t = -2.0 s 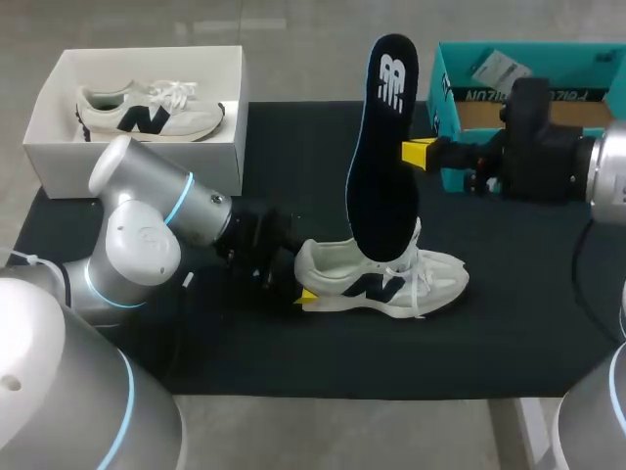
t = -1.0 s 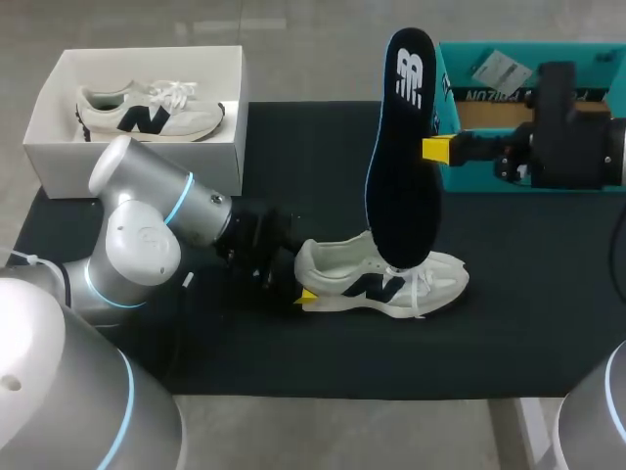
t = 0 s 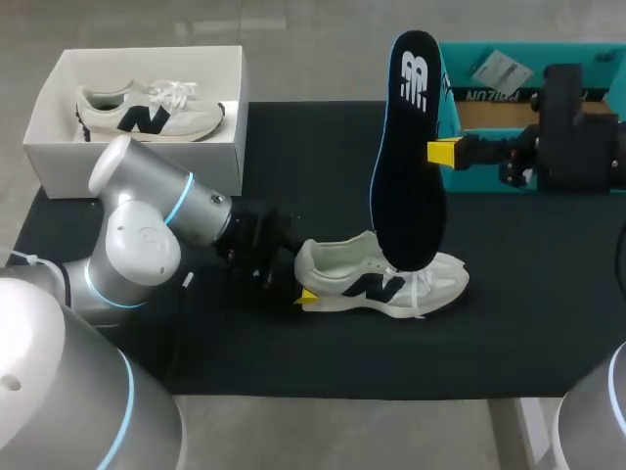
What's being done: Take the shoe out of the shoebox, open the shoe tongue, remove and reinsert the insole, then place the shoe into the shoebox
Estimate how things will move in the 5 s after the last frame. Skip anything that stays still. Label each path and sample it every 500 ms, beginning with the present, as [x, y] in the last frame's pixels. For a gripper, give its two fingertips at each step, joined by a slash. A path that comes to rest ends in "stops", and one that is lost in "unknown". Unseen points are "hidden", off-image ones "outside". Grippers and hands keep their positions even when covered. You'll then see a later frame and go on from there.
robot's left gripper: [318, 268]/[315, 299] [314, 259]/[309, 296] [301, 248]/[300, 286] [308, 238]/[306, 276] [320, 228]/[319, 267] [315, 228]/[313, 267] [317, 228]/[315, 267] [317, 228]/[316, 267] [317, 225]/[318, 264] [341, 222]/[343, 260] [357, 220]/[358, 257]

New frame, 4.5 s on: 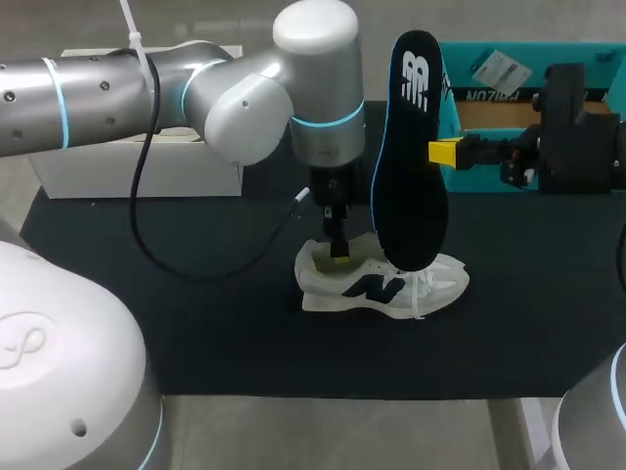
white sneaker: [378, 279] [378, 279] [378, 279] [378, 279] [376, 278] [372, 269] [357, 253] [340, 238] [337, 228] [343, 225] [351, 224]
robot's left gripper: [341, 222]/[343, 260] [357, 220]/[358, 257] [367, 236]/[367, 258] [374, 251]/[374, 252] [368, 256]/[368, 257] [365, 249]/[365, 250] [352, 229]/[351, 230] [344, 217]/[343, 217] [347, 204]/[346, 204] [354, 203]/[353, 203] [365, 205]/[364, 204]

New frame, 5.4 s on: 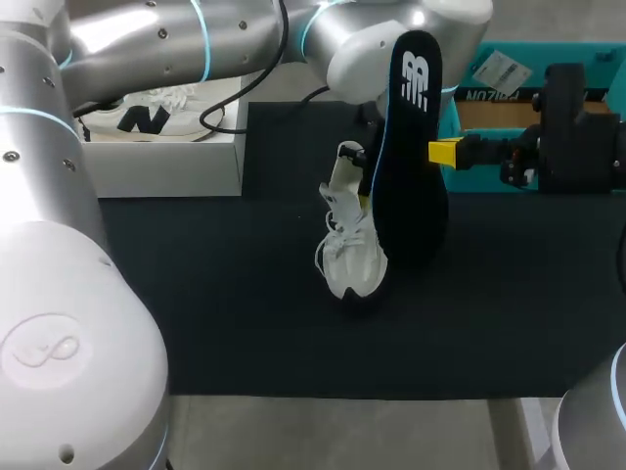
black and blue insole: [411, 156] [411, 156] [411, 156] [411, 156] [411, 156] [411, 156] [411, 156] [437, 128] [459, 99] [465, 79] [466, 77]
robot's left gripper: [366, 208]/[366, 207] [365, 211]/[364, 211] [368, 219]/[365, 218] [396, 213]/[360, 208] [416, 156]/[368, 167] [445, 114]/[397, 135] [451, 111]/[401, 131] [439, 71]/[396, 107] [415, 55]/[384, 101] [417, 57]/[388, 103] [407, 46]/[385, 95]
robot's right gripper: [429, 154]/[430, 154] [429, 154]/[430, 154] [429, 154]/[430, 154] [429, 154]/[430, 154] [429, 154]/[430, 154] [429, 154]/[430, 154] [429, 154]/[430, 154] [453, 120]/[454, 120] [487, 94]/[487, 94] [492, 66]/[492, 66] [484, 58]/[484, 58]

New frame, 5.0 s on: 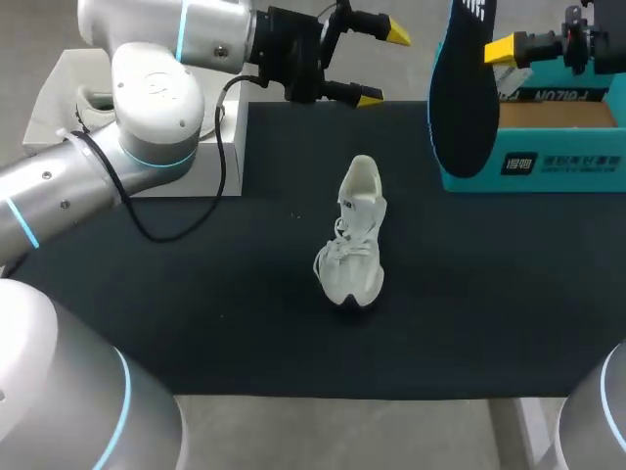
black and blue insole: [466, 77] [465, 82] [455, 70] [441, 70] [432, 79] [425, 84] [419, 87] [406, 84] [399, 80] [397, 77] [397, 75]
robot's left gripper: [407, 46]/[385, 95] [408, 49]/[390, 96] [426, 67]/[410, 108] [426, 70]/[413, 109] [425, 79]/[418, 100] [421, 89]/[421, 90] [416, 91]/[416, 93] [402, 86]/[402, 87] [397, 81]/[397, 83] [395, 79]/[395, 81] [395, 71]/[395, 74]
robot's right gripper: [484, 58]/[484, 58] [488, 70]/[488, 70] [470, 45]/[470, 45] [445, 47]/[445, 47] [441, 57]/[441, 57] [435, 61]/[435, 61] [445, 32]/[455, 58] [467, 30]/[469, 70] [470, 47]/[470, 92] stops

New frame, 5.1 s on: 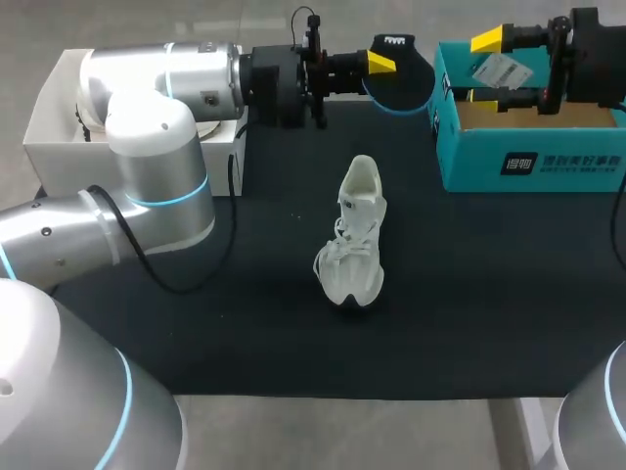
black and blue insole: [397, 74] [402, 56] [408, 52] [412, 58] [416, 64] [418, 65] [413, 70] [410, 73] [410, 75] [418, 82] [423, 88]
robot's left gripper: [395, 72]/[395, 74] [400, 54]/[400, 56] [402, 48]/[402, 50] [403, 41]/[402, 42] [414, 48]/[414, 49] [415, 47]/[415, 46] [408, 48]/[408, 47] [407, 49]/[406, 48] [408, 53]/[408, 51] [413, 63]/[413, 61] [415, 68]/[415, 66]
robot's right gripper: [470, 49]/[470, 94] [470, 49]/[470, 94] [470, 49]/[470, 94] [470, 49]/[470, 94] [470, 49]/[470, 94] [470, 49]/[470, 94] [470, 49]/[470, 94] [470, 49]/[470, 94] [470, 49]/[470, 94] [470, 49]/[470, 94] [469, 27]/[484, 69]

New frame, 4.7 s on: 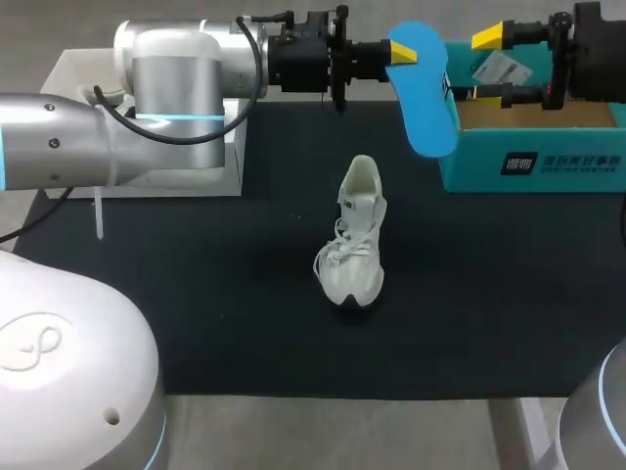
black and blue insole: [423, 85] [423, 90] [422, 94] [420, 94] [416, 93] [416, 93] [418, 94] [424, 95] [424, 93] [414, 91] [409, 93]
robot's right gripper: [471, 46]/[474, 90] [469, 20]/[490, 61] [434, 21]/[466, 65] [402, 1]/[453, 41] outside/[470, 13] [404, 11]/[474, 8] [401, 13]/[471, 18] [403, 13]/[472, 20] [403, 12]/[472, 20] [413, 5]/[480, 18] [442, 11]/[495, 33]

